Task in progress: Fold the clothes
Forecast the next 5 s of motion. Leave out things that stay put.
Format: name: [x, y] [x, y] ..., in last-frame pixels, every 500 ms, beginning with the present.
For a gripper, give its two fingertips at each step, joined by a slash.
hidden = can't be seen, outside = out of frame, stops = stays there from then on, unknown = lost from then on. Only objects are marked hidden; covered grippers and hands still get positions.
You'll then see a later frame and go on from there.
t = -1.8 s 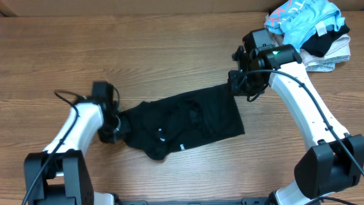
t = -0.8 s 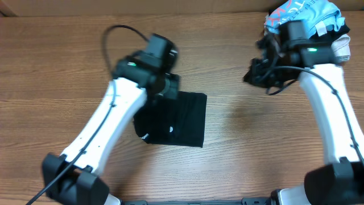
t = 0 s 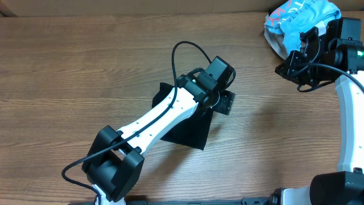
black garment with white logo: [184, 115] [183, 113] [183, 114] [183, 114] [187, 116] [193, 118] [193, 120] [192, 119] [185, 117] [171, 112] [170, 110]
robot's left gripper: [212, 99]/[231, 105] [185, 62]/[215, 65] [136, 48]/[168, 46] [129, 48]/[161, 45] [129, 51]/[161, 48] [128, 52]/[160, 50] [127, 52]/[159, 50] stops
robot's right gripper: [276, 71]/[279, 72] [262, 70]/[275, 74] [197, 93]/[215, 82] [187, 110]/[195, 103] [196, 123]/[196, 123] [214, 144]/[214, 144] [201, 124]/[226, 123] [196, 126]/[220, 130] [191, 115]/[209, 121] [186, 111]/[187, 112] [186, 105]/[197, 107]

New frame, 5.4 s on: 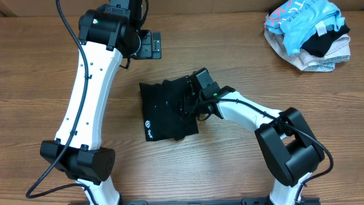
black garment with white logo: [168, 109] [160, 108] [221, 53] [268, 15] [292, 6] [308, 18] stops
robot's left gripper: [124, 52]/[156, 50] [120, 51]/[152, 49] [107, 50]/[139, 46] [108, 48]/[140, 44] [108, 46]/[140, 42] stops
robot's right gripper: [179, 105]/[191, 106] [175, 101]/[175, 101] [231, 34]/[232, 34] outside outside [335, 11]/[338, 30] outside outside/[325, 3] outside outside [264, 71]/[295, 68]

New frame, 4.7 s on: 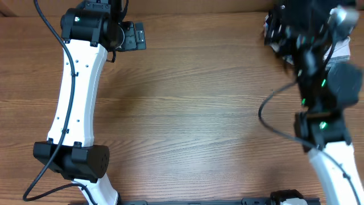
robot's left gripper: [108, 45]/[140, 40] [108, 45]/[140, 40] [108, 45]/[140, 40] [108, 45]/[140, 40] [108, 45]/[140, 40] [107, 44]/[139, 40] [83, 52]/[121, 49] [88, 103]/[120, 101] [91, 116]/[122, 113] [94, 118]/[123, 116] [95, 121]/[124, 119]
robot's right gripper: [274, 15]/[307, 15] [266, 92]/[296, 90] [264, 113]/[292, 113] stops

